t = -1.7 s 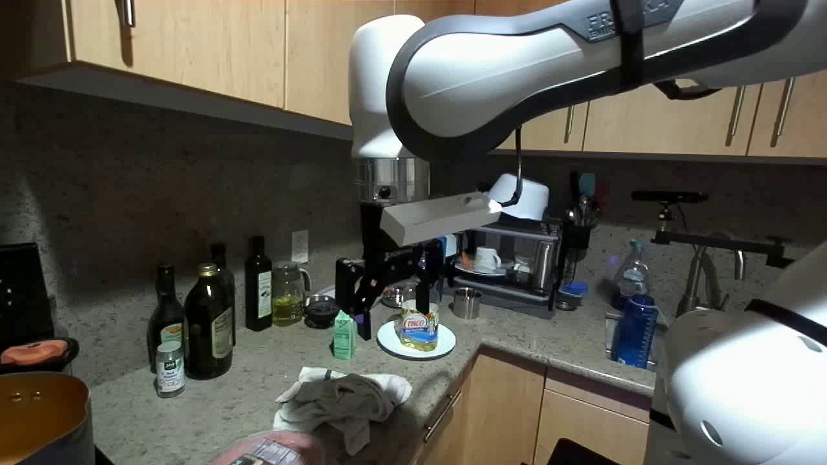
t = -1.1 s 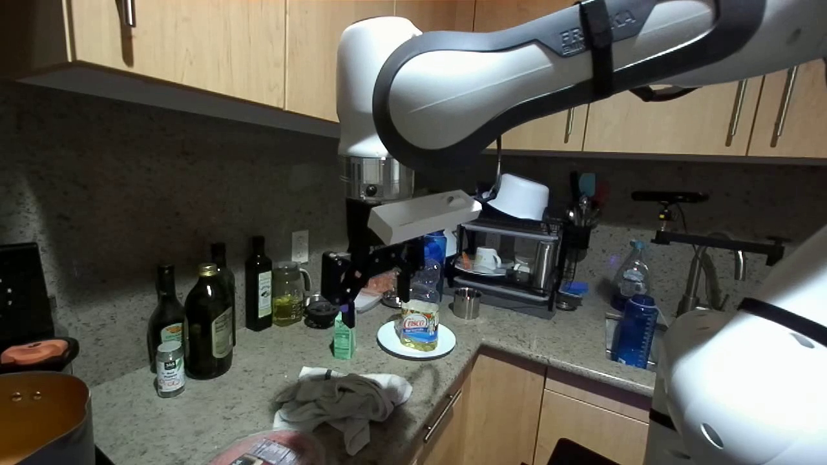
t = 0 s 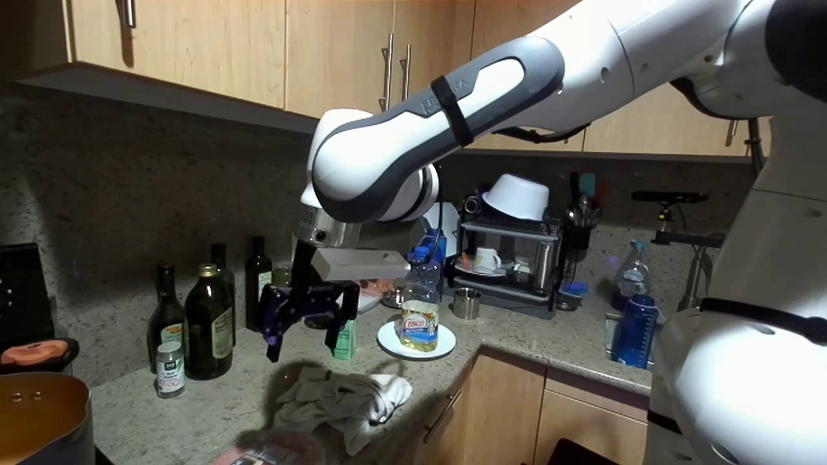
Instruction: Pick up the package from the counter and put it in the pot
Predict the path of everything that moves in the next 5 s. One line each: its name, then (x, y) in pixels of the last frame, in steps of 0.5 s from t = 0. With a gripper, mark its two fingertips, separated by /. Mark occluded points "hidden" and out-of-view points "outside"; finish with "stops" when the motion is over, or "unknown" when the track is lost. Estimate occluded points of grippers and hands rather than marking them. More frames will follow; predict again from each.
clear plastic meat package: (267, 453) (267, 453) (267, 453) (267, 453) (267, 453) (267, 453) (265, 452) (259, 449) (253, 445) (245, 440) (236, 435)
gripper: (327, 344)/(275, 356) (323, 367)/(268, 377) (323, 378)/(269, 381) (330, 413)/(279, 415) (332, 437)/(284, 436) (327, 449)/(280, 442) (317, 452)/(273, 436) (308, 452)/(265, 434) (299, 439)/(255, 427) (293, 419)/(248, 410) (277, 402)/(239, 398)

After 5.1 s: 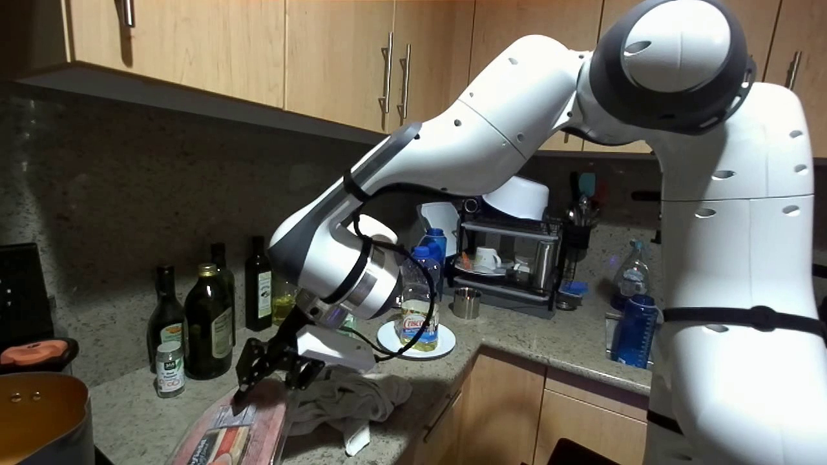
clear plastic meat package: (234, 434) (233, 431) (239, 425) (242, 423) (244, 421) stops
gripper: (273, 403)/(242, 400) (258, 396)/(243, 396) (254, 375)/(241, 377) (256, 370)/(243, 372) (259, 363)/(245, 366) (260, 363)/(246, 366) (261, 365)/(247, 369) (260, 354)/(246, 358) stops

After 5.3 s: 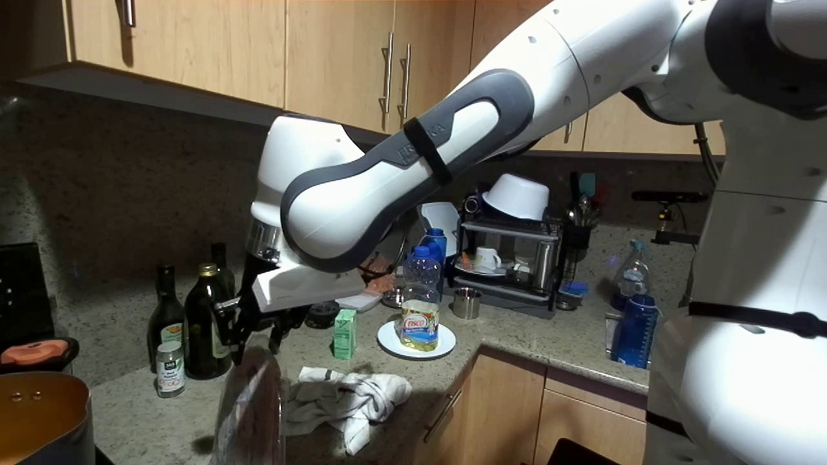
clear plastic meat package: (251, 418) (244, 420) (237, 422) (230, 424) (221, 423) (231, 412) (229, 384) (220, 349) (205, 292) (195, 284) (185, 276)
gripper: (270, 349)/(237, 359) (261, 349)/(200, 359) (245, 363)/(182, 370) (228, 381)/(200, 386) (224, 382)/(211, 385) (231, 366)/(219, 369) (229, 329)/(217, 331) (215, 289)/(202, 292) (194, 233)/(179, 236) (172, 203)/(156, 206) (170, 212)/(155, 216)

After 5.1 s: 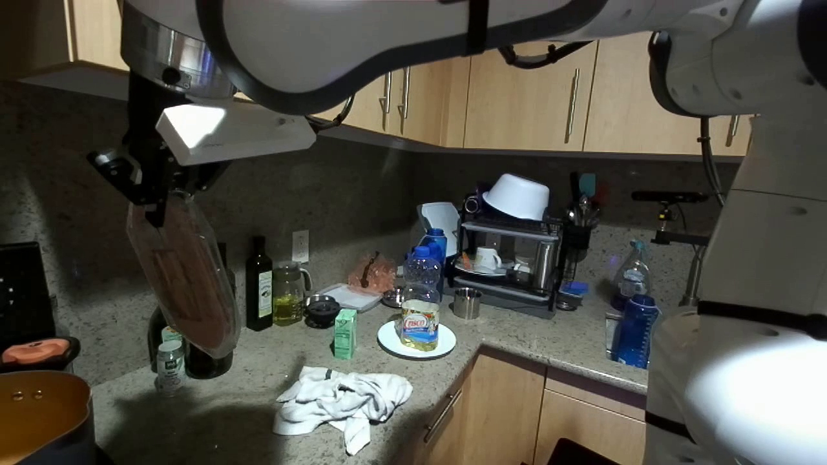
clear plastic meat package: (184, 275) (150, 257) (105, 229) (52, 234) (32, 266) (20, 318) (10, 377) (5, 410) (3, 426) hidden hidden
gripper: (168, 216)/(153, 220) (134, 203)/(119, 207) (83, 172)/(67, 175) (17, 168)/outside outside outside outside outside outside outside outside

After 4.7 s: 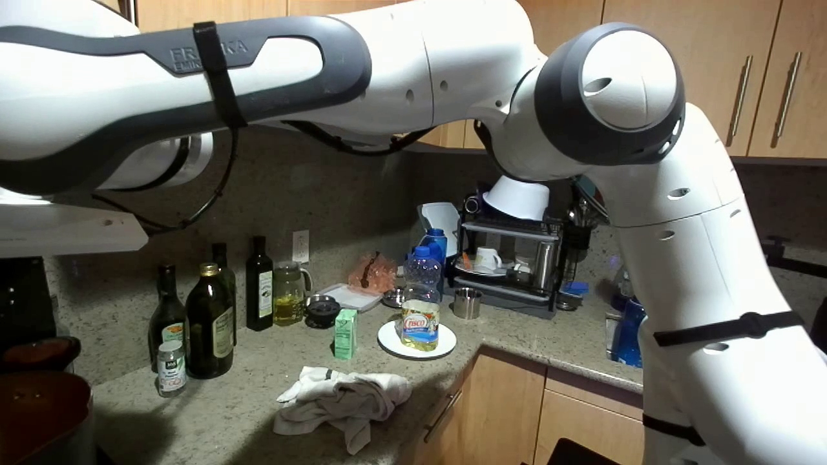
clear plastic meat package: hidden hidden hidden hidden hidden hidden (3, 416) (6, 413) (15, 413) (30, 418) (35, 421)
gripper: outside outside outside outside outside outside outside outside (25, 404)/outside (65, 397)/outside (81, 367)/outside

